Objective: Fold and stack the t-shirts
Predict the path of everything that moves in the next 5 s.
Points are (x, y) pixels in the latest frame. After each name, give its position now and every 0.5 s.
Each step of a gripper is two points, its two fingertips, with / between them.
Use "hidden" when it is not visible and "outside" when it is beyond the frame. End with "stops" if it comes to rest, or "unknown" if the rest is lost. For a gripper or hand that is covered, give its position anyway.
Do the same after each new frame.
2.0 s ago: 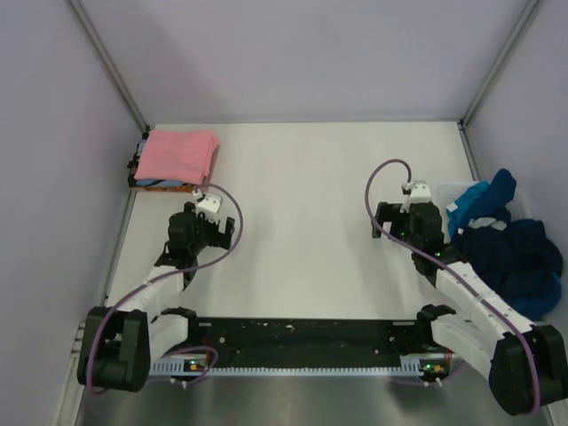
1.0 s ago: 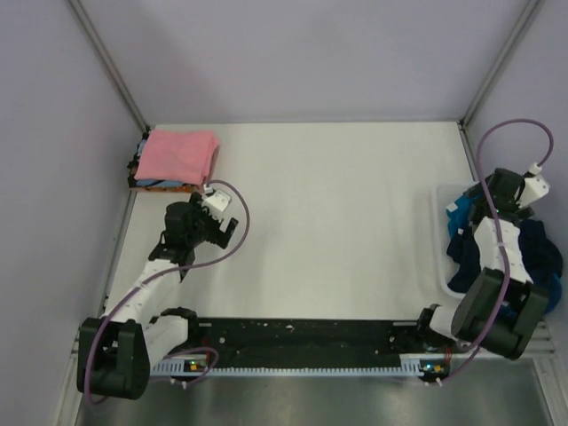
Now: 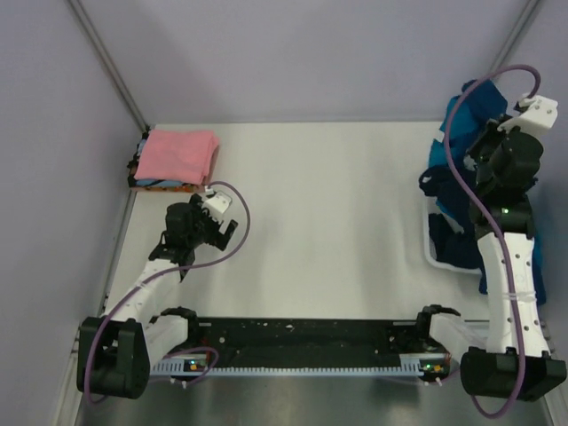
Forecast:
navy t-shirt: (466, 213) (453, 197) (450, 199) (450, 199) (459, 208) (470, 218) (465, 218) (466, 210) (485, 189) (459, 175) (341, 173)
white laundry basket: (474, 220) (455, 192) (454, 192) (454, 192) (462, 199) (470, 207) stops
blue and teal clothes: (481, 182) (469, 185) (464, 191) (465, 192) (469, 196) (475, 200) (475, 202) (475, 204) (476, 208) stops
robot's left gripper: (209, 213)/(232, 230) (208, 212)/(232, 229) (208, 212)/(232, 229) (208, 213)/(232, 230) (208, 213)/(232, 230) (208, 215)/(232, 231) (206, 214)/(230, 231) (206, 215)/(230, 231) (192, 150)/(221, 169) (193, 156)/(222, 173) (182, 159)/(213, 173)
robot's right gripper: (490, 126)/(491, 127) (504, 131)/(506, 132) (455, 140)/(484, 147) (400, 191)/(424, 192) (413, 214)/(417, 214) (411, 236)/(433, 234) (456, 188)/(478, 202) (465, 199)/(466, 200) (551, 136)/(553, 137) outside (367, 95)/(368, 94)

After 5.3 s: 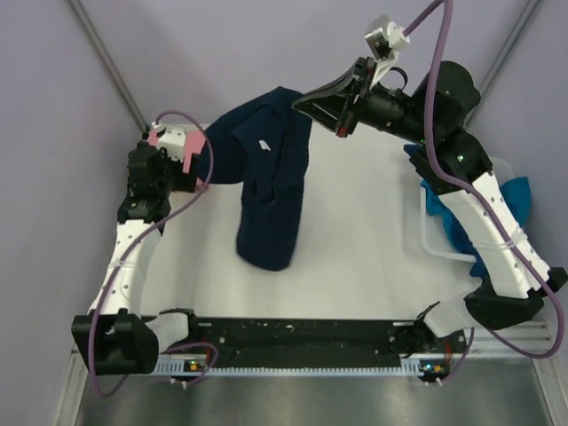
navy t-shirt: (262, 172) (256, 195) (259, 220) (262, 242) (288, 246) (288, 246) (288, 246) (285, 241) (286, 184) (320, 208) (321, 191)
robot's left gripper: (158, 163)/(191, 171) (162, 168)/(192, 177) (206, 230)/(216, 240) (208, 254)/(218, 265) (208, 232)/(219, 245) (207, 220)/(216, 236) (215, 225)/(218, 231) (214, 223)/(214, 223) (163, 175)/(163, 175) (123, 172)/(123, 172) (138, 130)/(138, 130)
robot's right gripper: (292, 100)/(293, 99) (322, 162)/(331, 159) (323, 189)/(341, 182) (307, 214)/(308, 213) (347, 234)/(369, 227) (308, 175)/(326, 164) (299, 195)/(306, 190) (311, 187)/(311, 186) (398, 127)/(399, 126) (441, 161)/(442, 161) (408, 98)/(409, 97)

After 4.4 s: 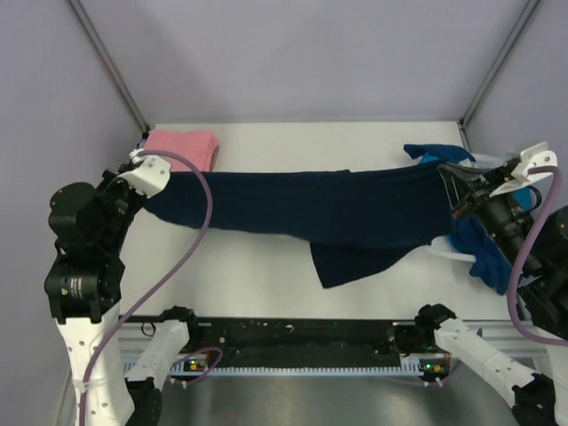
navy t-shirt: (319, 211) (321, 194) (323, 177) (323, 174) (300, 248) (289, 244) (292, 226) stops
robot's left gripper: (124, 172)/(124, 172) (133, 147)/(133, 147) (133, 105)/(133, 105) (87, 147)/(87, 147) (146, 156)/(146, 156) (198, 161)/(198, 161) (192, 124)/(211, 139) (199, 192)/(208, 212) (195, 256)/(197, 278) (191, 256)/(191, 256) (191, 264)/(191, 264)
robot's right gripper: (442, 161)/(443, 160) (408, 116)/(409, 116) (416, 75)/(417, 74) (499, 130)/(501, 129) (399, 137)/(400, 136) (367, 145)/(368, 145) (373, 120)/(400, 107) (338, 235)/(354, 206) (357, 332)/(342, 306) (351, 334)/(344, 326) (358, 321)/(357, 320)

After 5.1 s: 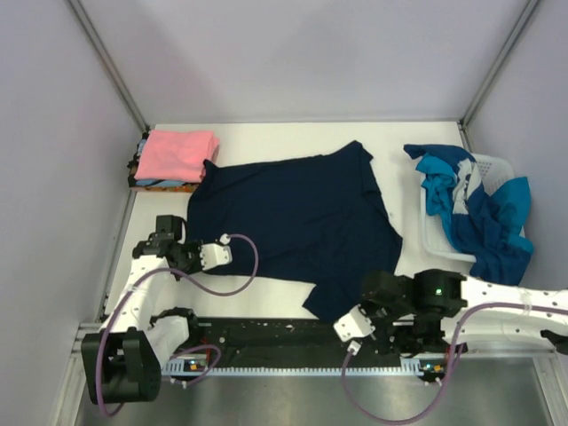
navy t-shirt: (294, 226) (293, 227) (293, 228) (294, 228) (297, 228) (297, 221) (296, 214) (295, 209) stops
robot's left gripper: (192, 268)/(192, 268) (190, 267)/(192, 277) (186, 265)/(189, 283) (190, 275)/(192, 295) (202, 288)/(200, 310) (198, 292)/(198, 292) (200, 254)/(200, 254) (197, 239)/(197, 239) (196, 240)/(196, 240) (186, 224)/(190, 230) (175, 206)/(183, 214)
robot's right gripper: (362, 312)/(361, 311) (380, 315)/(366, 297) (367, 330)/(350, 314) (366, 316)/(365, 315) (391, 287)/(391, 286) (394, 280)/(393, 279) (363, 220)/(363, 219) (363, 200)/(364, 199) (365, 185)/(365, 183) (361, 185)/(361, 184) (364, 164)/(375, 154)

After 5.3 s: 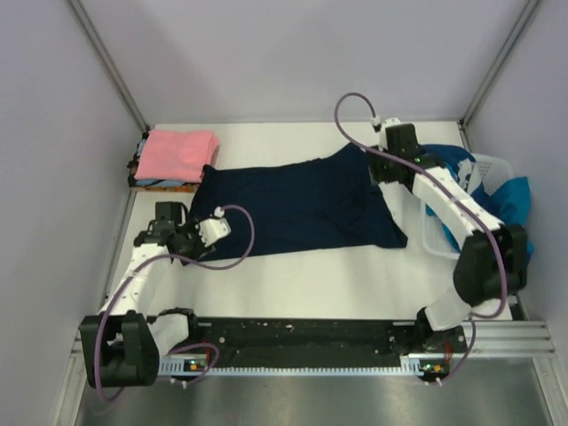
navy t-shirt: (295, 207) (295, 207) (290, 214) (285, 239) (282, 248) stops
robot's left gripper: (190, 240)/(197, 255) (195, 243)/(200, 257) (184, 251)/(184, 251) (165, 267)/(165, 267) (166, 273)/(166, 273) (166, 276)/(166, 276) (166, 279)/(166, 279) (166, 280)/(166, 280) (165, 268)/(172, 286) (262, 234)/(259, 254) (333, 262)/(327, 276)
robot's right gripper: (375, 176)/(394, 172) (384, 242)/(403, 241) (392, 244)/(393, 244) (387, 283)/(396, 283) (358, 216)/(375, 216) (352, 222)/(369, 218) (380, 213)/(397, 208) (377, 201)/(396, 196) (341, 233)/(356, 229) (354, 234)/(355, 234) (358, 236)/(359, 236)

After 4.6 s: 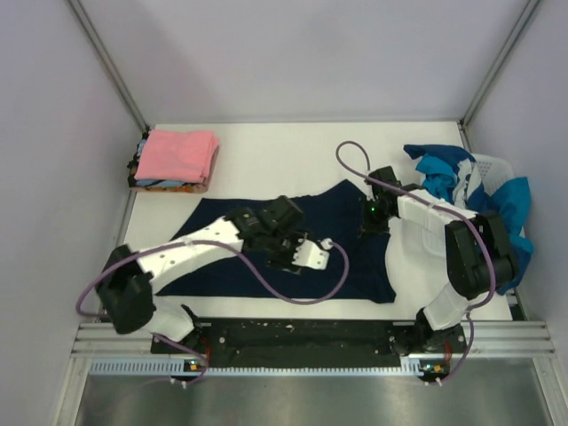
robot's left gripper: (293, 245)/(287, 264) (334, 264)/(330, 272) (330, 267)/(326, 277) (324, 272)/(319, 283) (321, 276)/(321, 276) (325, 267)/(323, 273) (325, 270)/(324, 273) (324, 264)/(324, 264) (310, 233)/(310, 233) (283, 220)/(289, 223) (266, 217)/(269, 224)
robot's right gripper: (359, 236)/(360, 236) (359, 236)/(359, 236) (359, 236)/(360, 236) (361, 236)/(362, 236) (361, 235)/(362, 235) (362, 234)/(363, 234) (362, 234)/(363, 234) (363, 232)/(364, 232) (356, 218)/(357, 218) (360, 205)/(374, 205) (375, 260)/(393, 262)

